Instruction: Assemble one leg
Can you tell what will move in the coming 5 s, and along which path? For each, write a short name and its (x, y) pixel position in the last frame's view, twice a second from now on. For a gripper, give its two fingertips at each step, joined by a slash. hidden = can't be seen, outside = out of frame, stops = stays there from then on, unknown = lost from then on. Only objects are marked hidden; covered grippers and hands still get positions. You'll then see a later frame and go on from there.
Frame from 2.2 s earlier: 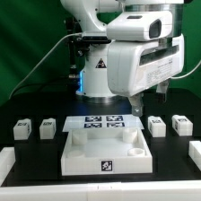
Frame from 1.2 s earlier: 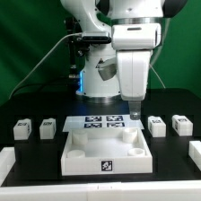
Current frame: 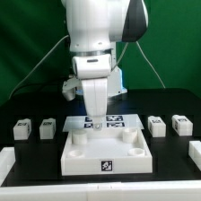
white square tabletop: (106, 151) (106, 151) (106, 152) (106, 152) (110, 154) (121, 158) (152, 165) (158, 166) stops
gripper: (97, 129)/(95, 119) (104, 139)/(103, 129) (104, 137)/(103, 131) (103, 134)/(103, 133) (103, 134)/(103, 133) (113, 138)/(113, 137) (146, 146)/(145, 145) (148, 147)/(148, 146) (148, 150)/(146, 143) (149, 152)/(145, 141) (149, 152)/(145, 141)

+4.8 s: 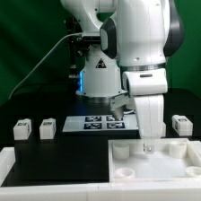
gripper: (149, 152)/(145, 141) (149, 153)/(145, 141) (151, 139)/(150, 130) (164, 126)/(179, 119) (165, 125)/(190, 119) (182, 118)/outside (181, 117)/outside (179, 120)/outside (177, 124)/outside (173, 126)/(199, 125) (176, 126)/(195, 125)

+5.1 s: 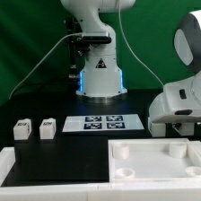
white table leg with markers: (183, 125) (184, 124) (185, 120) (187, 106) (189, 93) (192, 86) (197, 90) (199, 97) (198, 115) (196, 133) (196, 144)
gripper: (179, 126)/(192, 126) (180, 126)/(191, 126) (181, 117)/(194, 116) (182, 81)/(198, 79) (189, 68)/outside (189, 69)/outside (199, 62)/outside outside (199, 107)/outside (190, 122)/outside (188, 134)/outside

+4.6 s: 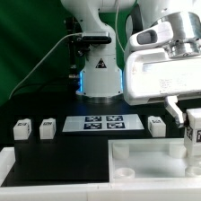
white table leg with markers: (196, 137) (196, 146) (197, 150) stops
gripper: (188, 125)/outside (189, 136)/outside (189, 139)/outside (189, 140)/outside (178, 142)/outside (177, 142)/outside (176, 126)/outside (179, 135)/outside (178, 143)/outside (188, 141)/outside (190, 139)/outside

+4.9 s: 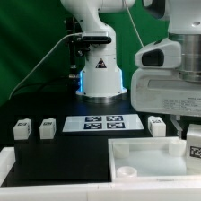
gripper: (189, 140)/outside (191, 138)/outside (198, 139)/outside (199, 137)/outside (186, 139)/outside (187, 143)/outside (195, 142)/outside outside outside (193, 142)/outside (175, 148)/outside

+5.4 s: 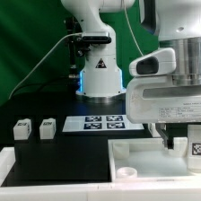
gripper: (174, 149)/outside (186, 148)/outside (189, 146)/outside (192, 146)/(192, 153) (196, 143)/outside (185, 145)/outside (180, 147)/outside (189, 146)/outside (195, 146)/outside (191, 143)/outside (182, 147)/outside

